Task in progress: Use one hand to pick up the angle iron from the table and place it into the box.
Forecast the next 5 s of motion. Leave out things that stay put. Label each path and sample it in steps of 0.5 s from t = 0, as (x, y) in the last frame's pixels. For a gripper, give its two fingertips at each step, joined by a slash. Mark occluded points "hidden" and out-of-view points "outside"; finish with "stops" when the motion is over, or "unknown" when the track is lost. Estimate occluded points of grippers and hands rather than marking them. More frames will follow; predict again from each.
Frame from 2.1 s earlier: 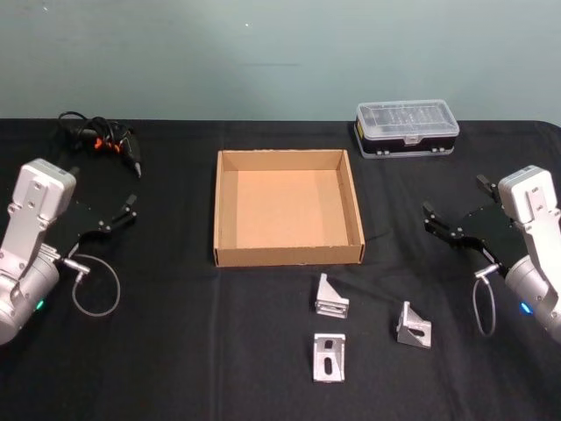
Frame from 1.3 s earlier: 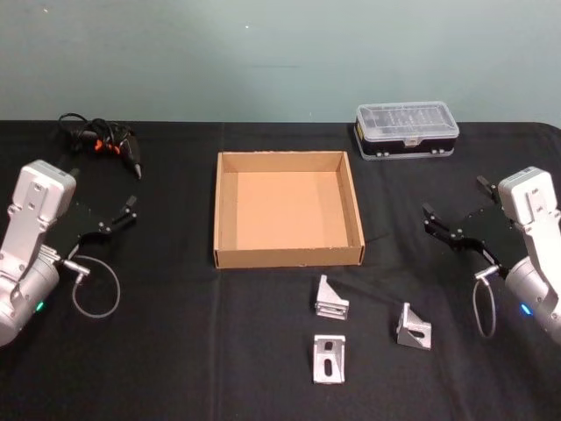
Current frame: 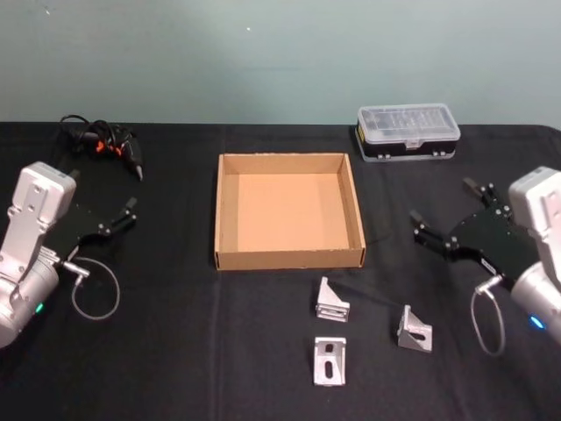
silver angle bracket: (414, 328) (414, 328) (414, 328) (414, 328) (414, 328) (414, 328) (414, 323) (401, 275) (363, 201) (327, 175) (314, 182)
robot's right gripper: (417, 212)/(467, 181) (409, 293)/(445, 249) (410, 338)/(435, 290) (401, 342)/(422, 293) (389, 346)/(409, 296) (391, 342)/(408, 297) (395, 330)/(404, 307) (386, 287)/(398, 264) (337, 202)/(352, 182) (305, 178)/(321, 162) (291, 190)/(307, 177)

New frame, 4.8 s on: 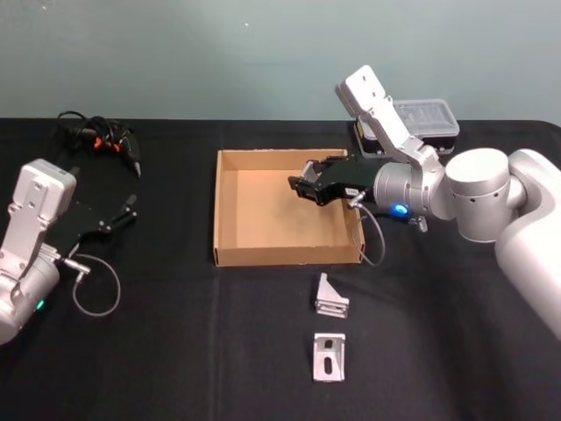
silver angle bracket: (316, 177) (311, 190) (310, 210) stops
robot's right gripper: (295, 182)/(310, 168) (291, 196)/(306, 182) (287, 197)/(309, 178) (283, 202)/(315, 174) (285, 206)/(317, 175) (302, 249)/(334, 212) (311, 306)/(346, 269) (304, 314)/(342, 280) (305, 314)/(344, 282) (307, 313)/(346, 283) (312, 308)/(338, 287)

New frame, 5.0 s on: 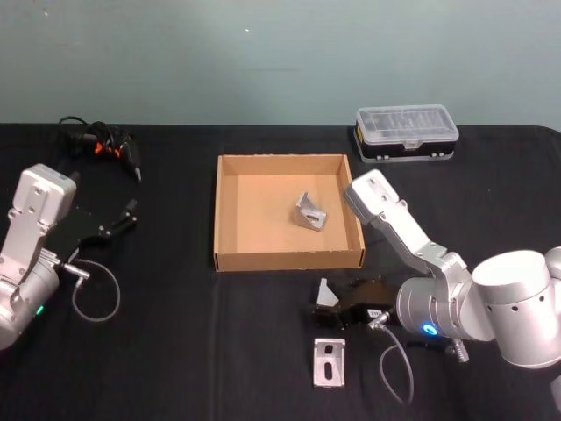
silver angle bracket: (331, 300) (334, 297) (334, 293) (327, 268) (296, 222) (270, 194) (260, 202) (252, 216) (237, 218) stops
robot's right gripper: (312, 308)/(338, 287) (320, 302)/(332, 292) (320, 302)/(332, 292) (312, 278)/(325, 268) (284, 219)/(296, 209) (255, 204)/(266, 197) (249, 204)/(260, 197) (248, 204)/(261, 197) (239, 209)/(269, 193) (236, 211)/(274, 190) (252, 228)/(290, 203)

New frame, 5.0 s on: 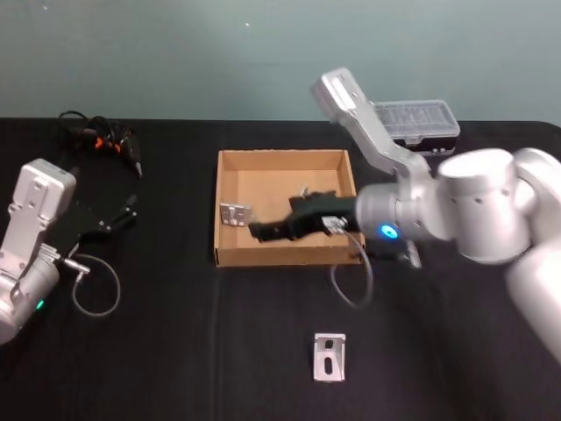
silver angle bracket: (329, 360) (329, 360) (329, 360) (329, 360) (329, 360) (329, 360) (326, 359) (322, 359) (318, 359) (304, 295) (289, 243)
robot's right gripper: (252, 228)/(290, 203) (296, 294)/(333, 261) (325, 359)/(359, 320) (324, 378)/(358, 340) (312, 368)/(348, 330) (307, 360)/(344, 324) (310, 357)/(339, 329) (319, 349)/(331, 337) (325, 344)/(329, 341) (314, 298)/(318, 295) (303, 212)/(306, 209)

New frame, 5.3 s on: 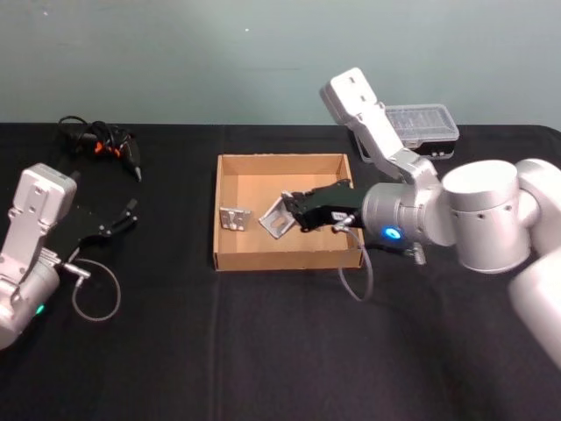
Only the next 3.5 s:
robot's right gripper: (289, 200)/(293, 198) (281, 204)/(285, 201) (283, 206)/(287, 203) (273, 211)/(293, 197) (265, 218)/(302, 191) (277, 207)/(318, 176) (308, 208)/(356, 177) (315, 213)/(363, 183)

